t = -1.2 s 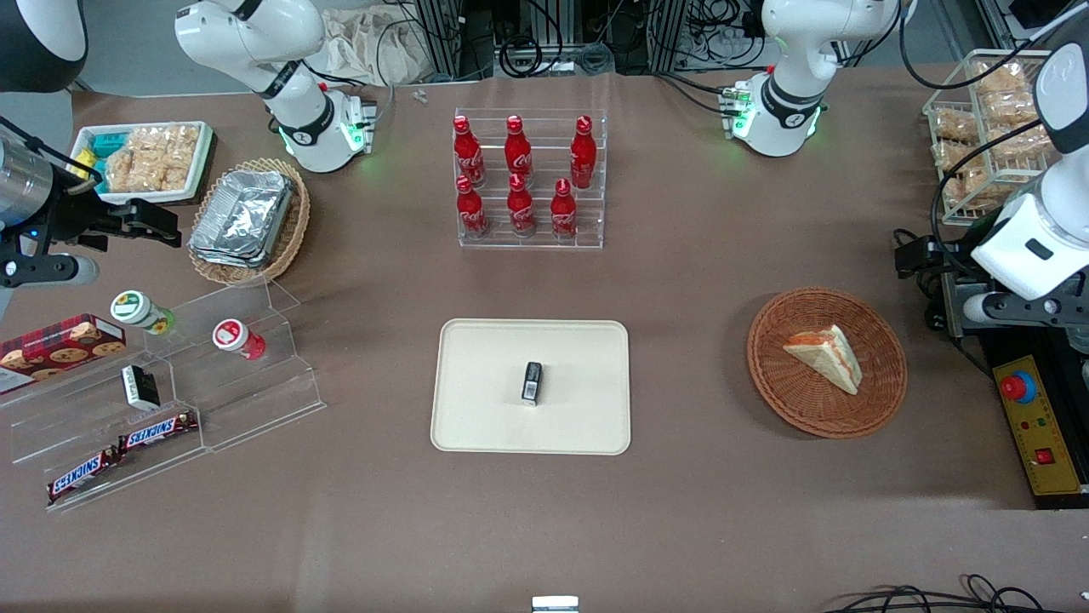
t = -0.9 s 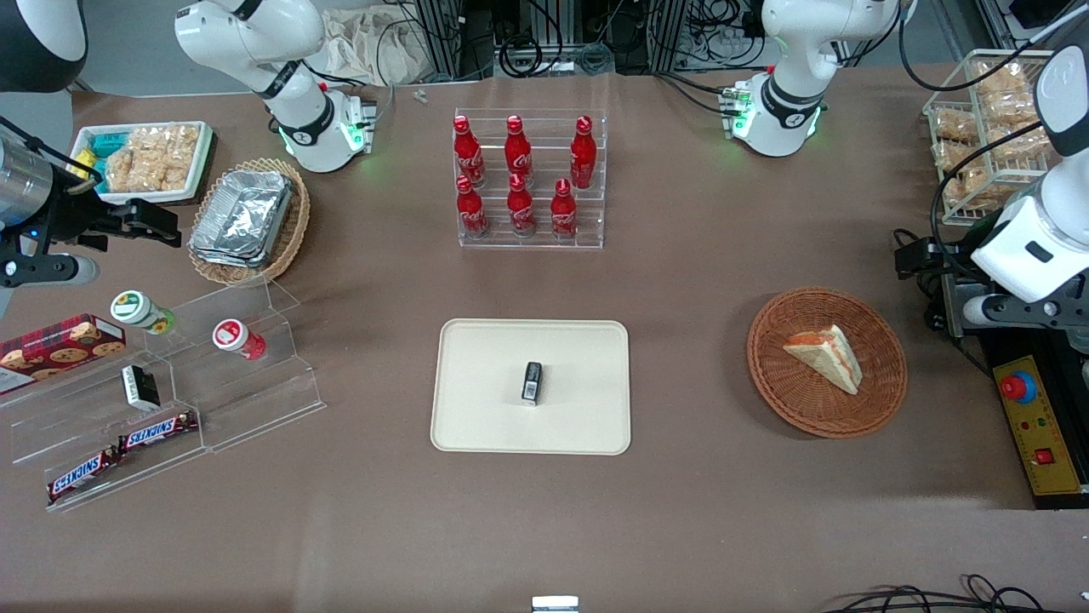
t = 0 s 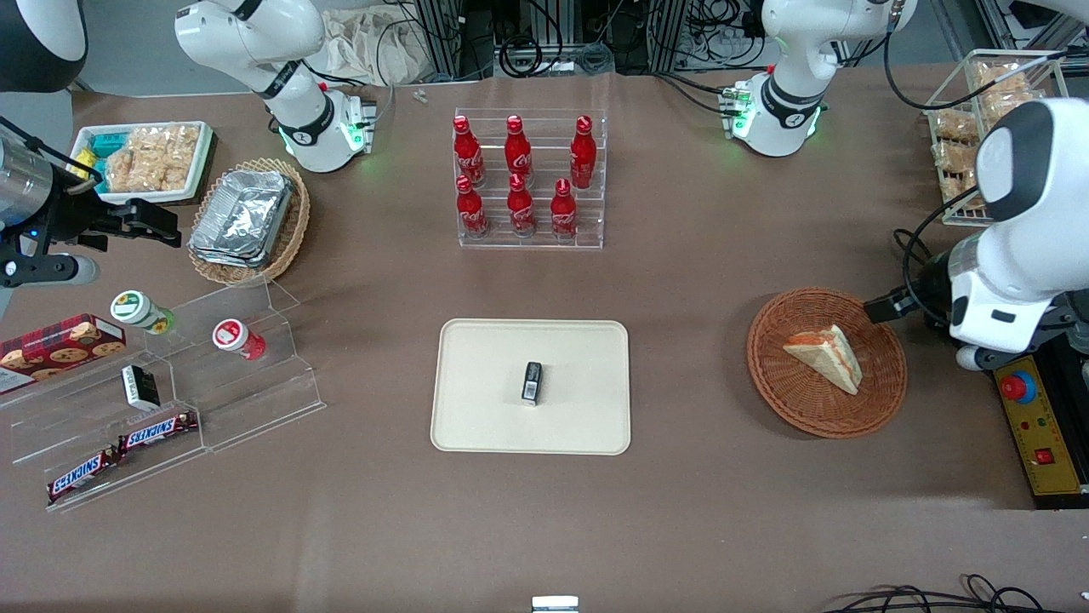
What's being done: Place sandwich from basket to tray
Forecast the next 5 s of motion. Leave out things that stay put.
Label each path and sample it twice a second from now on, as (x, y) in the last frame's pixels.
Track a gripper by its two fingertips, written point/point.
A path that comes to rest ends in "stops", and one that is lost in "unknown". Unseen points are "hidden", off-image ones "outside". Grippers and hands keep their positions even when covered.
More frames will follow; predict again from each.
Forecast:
triangular sandwich: (827, 356) (827, 356) (827, 356) (827, 355) (827, 355) (827, 354) (799, 347) (771, 340) (745, 334) hidden hidden
gripper: (875, 319)/(927, 291) (853, 350)/(892, 316) (833, 371)/(861, 333) (835, 361)/(862, 325) (829, 364)/(852, 328) (835, 360)/(843, 344) (858, 362)/(864, 352) (876, 337)/(884, 328) (741, 336)/(752, 330) (621, 358)/(632, 356) (596, 368)/(606, 367)

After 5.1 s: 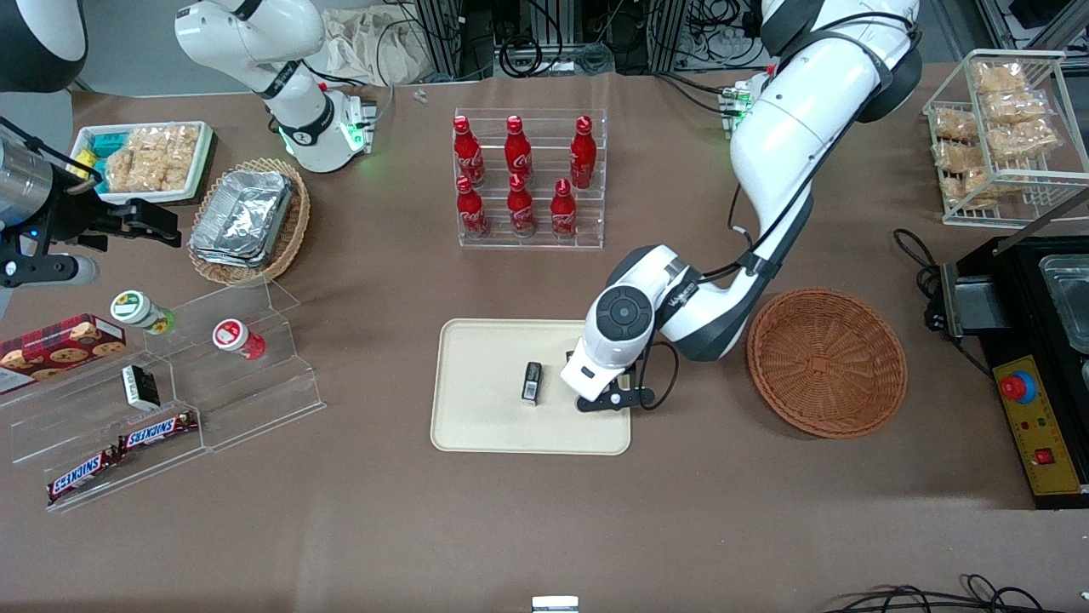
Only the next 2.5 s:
gripper: (595, 372)/(604, 371) (594, 382)/(610, 379) (600, 390)/(649, 380) (722, 357)/(779, 341) (827, 297)/(889, 289) (838, 283)/(900, 278)

